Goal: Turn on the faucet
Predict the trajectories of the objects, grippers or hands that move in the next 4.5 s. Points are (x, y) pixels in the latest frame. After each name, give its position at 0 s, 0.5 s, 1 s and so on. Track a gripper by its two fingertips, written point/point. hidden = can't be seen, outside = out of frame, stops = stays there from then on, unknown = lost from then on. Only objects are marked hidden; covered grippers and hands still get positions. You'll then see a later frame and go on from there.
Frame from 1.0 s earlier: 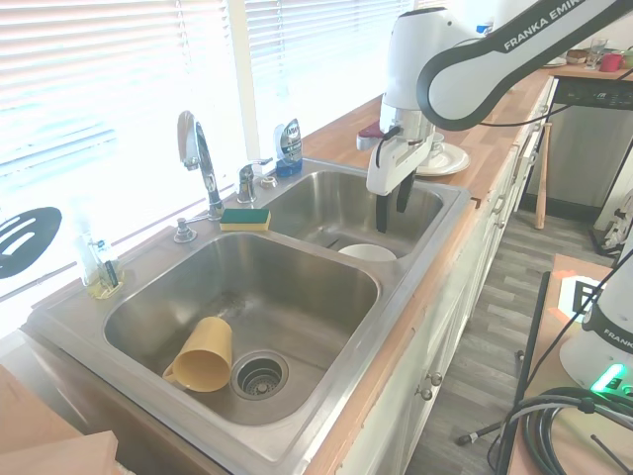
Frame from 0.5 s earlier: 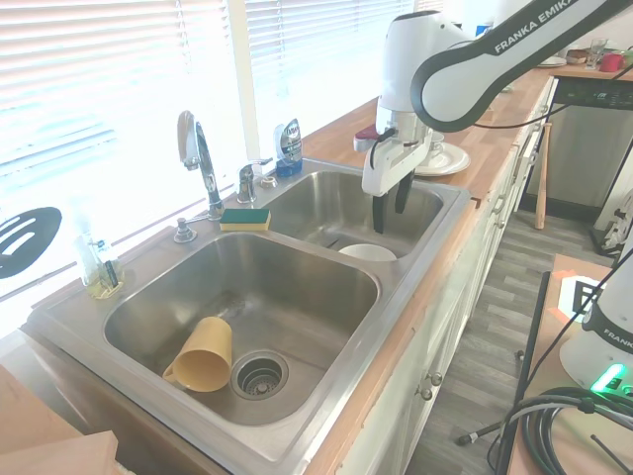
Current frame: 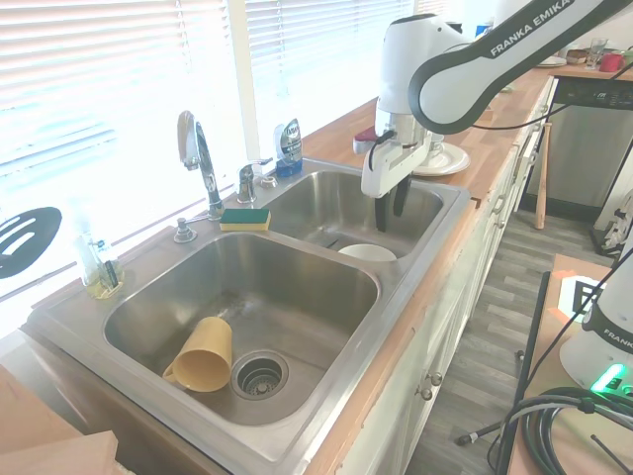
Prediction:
gripper: (399, 216)/(384, 231) (387, 220)/(380, 227) (333, 217)/(332, 218) (289, 201)/(289, 201) (269, 196)/(269, 196) (251, 179)/(251, 179) (247, 160)/(247, 160) (249, 157)/(249, 157) (299, 210)/(299, 210) (339, 204)/(339, 204)

